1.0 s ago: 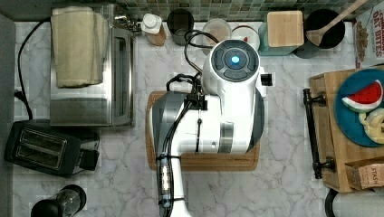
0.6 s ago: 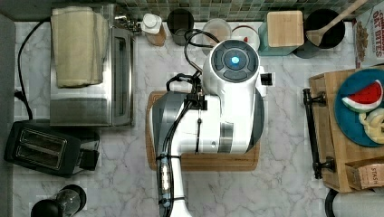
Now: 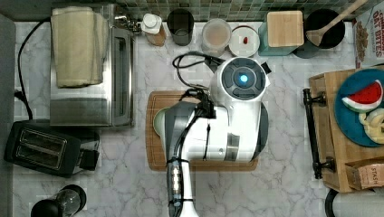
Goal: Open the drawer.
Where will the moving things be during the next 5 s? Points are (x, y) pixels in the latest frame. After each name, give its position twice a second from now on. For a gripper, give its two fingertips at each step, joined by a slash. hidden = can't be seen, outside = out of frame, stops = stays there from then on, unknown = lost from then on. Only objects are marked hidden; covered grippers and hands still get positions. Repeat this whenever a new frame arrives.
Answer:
wooden drawer with black handle: (360, 130) (360, 130) (360, 130) (360, 130) (360, 130) (360, 130) (360, 131) (355, 131) (335, 133) (314, 135) (300, 137)
gripper: (235, 105)/(206, 97) (268, 117)/(240, 115) (316, 124)/(287, 124) (328, 128)/(299, 128) (318, 126)/(292, 132) (318, 125)/(291, 129) (317, 131)/(291, 132) (315, 132)/(290, 132) (302, 130)/(277, 130) (271, 134)/(247, 134) (252, 135)/(228, 138)

